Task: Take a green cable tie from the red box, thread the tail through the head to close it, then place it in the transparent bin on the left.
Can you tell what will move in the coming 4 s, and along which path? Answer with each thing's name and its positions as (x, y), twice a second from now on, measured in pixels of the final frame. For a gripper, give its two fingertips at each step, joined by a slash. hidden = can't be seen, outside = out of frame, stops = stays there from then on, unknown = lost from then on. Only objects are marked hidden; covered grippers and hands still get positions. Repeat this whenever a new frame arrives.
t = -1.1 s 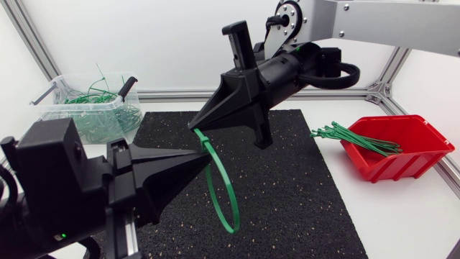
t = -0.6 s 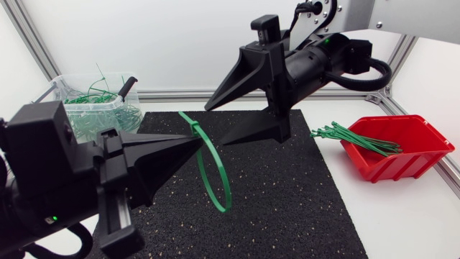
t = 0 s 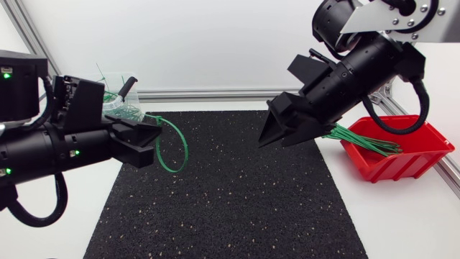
looped green cable tie: (170, 143) (86, 84) (66, 79) (76, 104) (78, 112) stops
robot's left gripper: (163, 131)/(163, 131) (50, 64)/(50, 64) (50, 54)/(50, 54) (47, 62)/(80, 64) (22, 57)/(68, 61) (12, 83)/(62, 84) (5, 107)/(57, 106) (34, 142)/(78, 142) (52, 161)/(92, 162)
robot's right gripper: (251, 147)/(279, 148) (292, 137)/(327, 130) (303, 139)/(341, 130) (314, 147)/(354, 136) (354, 141)/(399, 135) (392, 129)/(444, 128) (388, 141)/(439, 141) (367, 151)/(412, 150) (358, 157)/(400, 156)

